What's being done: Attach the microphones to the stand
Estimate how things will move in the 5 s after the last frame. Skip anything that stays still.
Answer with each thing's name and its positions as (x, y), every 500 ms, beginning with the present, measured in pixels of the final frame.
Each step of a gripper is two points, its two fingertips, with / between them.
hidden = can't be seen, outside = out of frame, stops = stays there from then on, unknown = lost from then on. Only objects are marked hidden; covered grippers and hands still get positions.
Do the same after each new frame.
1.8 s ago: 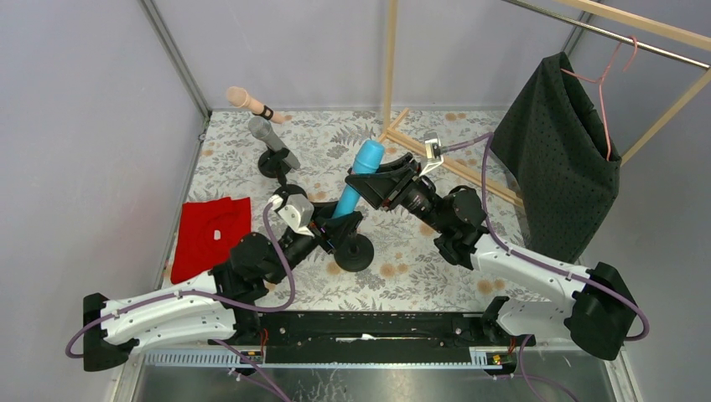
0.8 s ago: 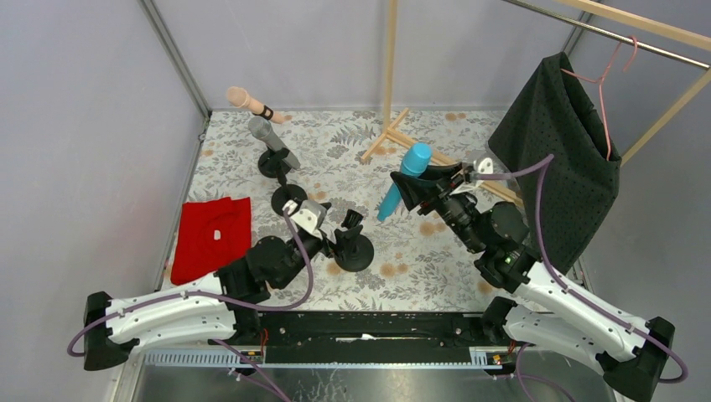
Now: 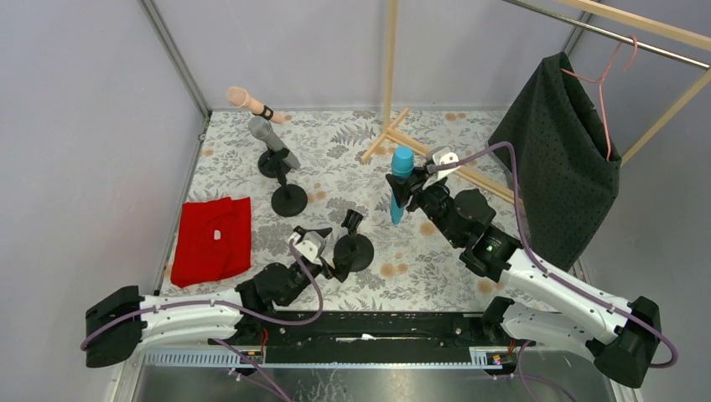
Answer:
blue microphone: (400, 183) (400, 181) (403, 178) (406, 178) (416, 182) (416, 188) (406, 197) (401, 203) (401, 204) (397, 207) (393, 212)
black round-base microphone stand: (353, 244) (353, 244) (353, 244) (353, 244) (359, 252) (365, 259) stops
robot's left gripper: (333, 229)/(359, 249) (342, 227)/(362, 242) (345, 221)/(364, 232) (354, 221)/(361, 226) (367, 233)/(371, 239) (373, 241)/(377, 247) stops
robot's right gripper: (388, 174)/(401, 166) (392, 166)/(405, 164) (400, 159)/(413, 161) (402, 160)/(415, 162) (414, 162)/(426, 162) (413, 173)/(423, 175) (405, 177)/(414, 179) (401, 184)/(409, 187) (398, 183)/(406, 186) (390, 194)/(399, 194) (389, 197)/(398, 198)

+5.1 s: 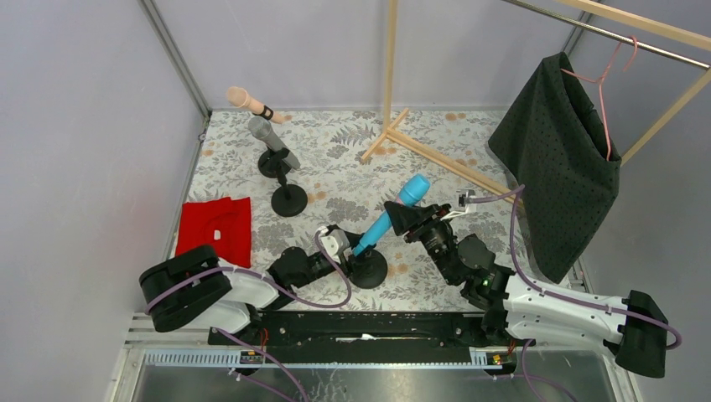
blue microphone: (391, 214) (384, 214) (371, 213) (365, 217) (364, 223) (368, 227) (368, 219) (362, 205) (348, 191) (355, 194) (356, 198)
black round-base microphone stand: (367, 263) (368, 266) (373, 264) (373, 258) (371, 258) (373, 260) (373, 259) (372, 255) (367, 245) stops
robot's left gripper: (370, 236)/(381, 255) (371, 240)/(382, 272) (368, 256)/(375, 291) (365, 249)/(377, 282) (370, 232)/(381, 255) (382, 245)/(384, 253) (382, 244)/(384, 251) (376, 233)/(380, 239) (366, 221)/(372, 226) stops
robot's right gripper: (385, 203)/(393, 203) (375, 205)/(385, 202) (363, 203)/(370, 194) (359, 228)/(354, 215) (362, 235)/(354, 224) (364, 239)/(356, 228) (366, 233)/(362, 214) (367, 217)/(373, 194) (347, 199)/(361, 177) (332, 185)/(347, 164) (334, 189)/(343, 173)

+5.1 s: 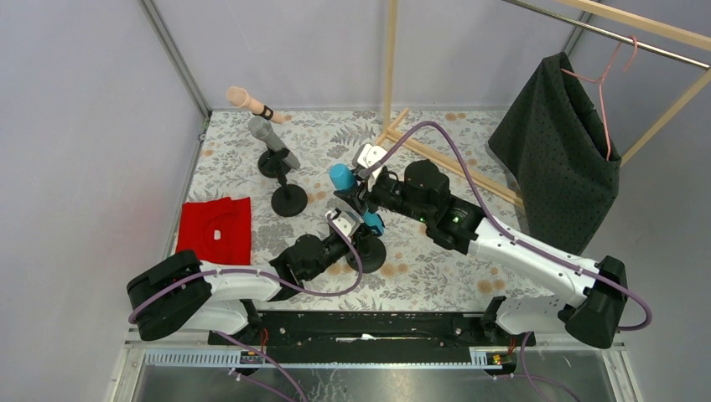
blue microphone: (357, 199) (361, 202) (363, 204) (365, 206) (359, 207) (354, 213) (351, 217) stops
black round-base microphone stand: (367, 247) (367, 247) (367, 247) (364, 249) (358, 250) (353, 250) stops
robot's left gripper: (369, 225)/(374, 230) (368, 226)/(373, 231) (368, 227)/(373, 232) (365, 227)/(370, 232) (357, 227)/(362, 232) (350, 227)/(355, 231) stops
robot's right gripper: (336, 190)/(345, 174) (342, 195)/(351, 179) (347, 199)/(356, 183) (349, 202)/(359, 186) (343, 203)/(353, 187) (338, 211)/(347, 196) (337, 215)/(346, 200) (337, 217)/(346, 202) (327, 213)/(336, 198) (322, 215)/(329, 199) (333, 226)/(349, 203)

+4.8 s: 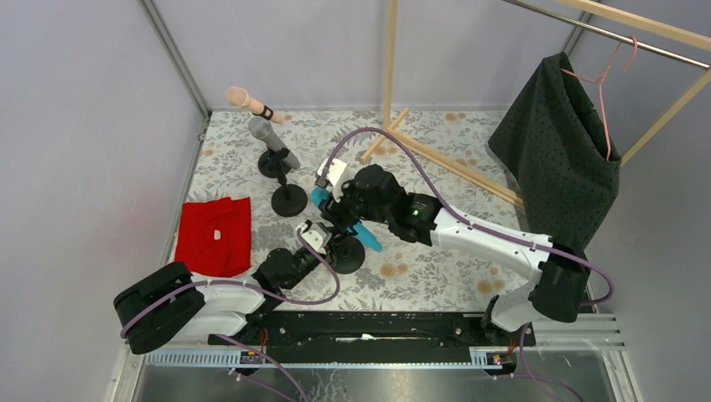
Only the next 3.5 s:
blue microphone: (344, 219) (348, 214) (340, 179) (327, 164) stops
black round-base microphone stand: (347, 249) (350, 245) (346, 213) (334, 200) stops
robot's left gripper: (349, 227)/(354, 232) (351, 222)/(357, 227) (347, 188)/(353, 191) (329, 175)/(336, 177) (321, 177)/(348, 188) (324, 206)/(350, 211) (283, 202)/(314, 203) (262, 212)/(295, 209)
robot's right gripper: (323, 215)/(333, 198) (348, 211)/(371, 188) (387, 218)/(411, 195) (390, 226)/(414, 205) (389, 228)/(414, 208) (392, 221)/(424, 208) (427, 207)/(458, 202) (463, 217)/(496, 210)

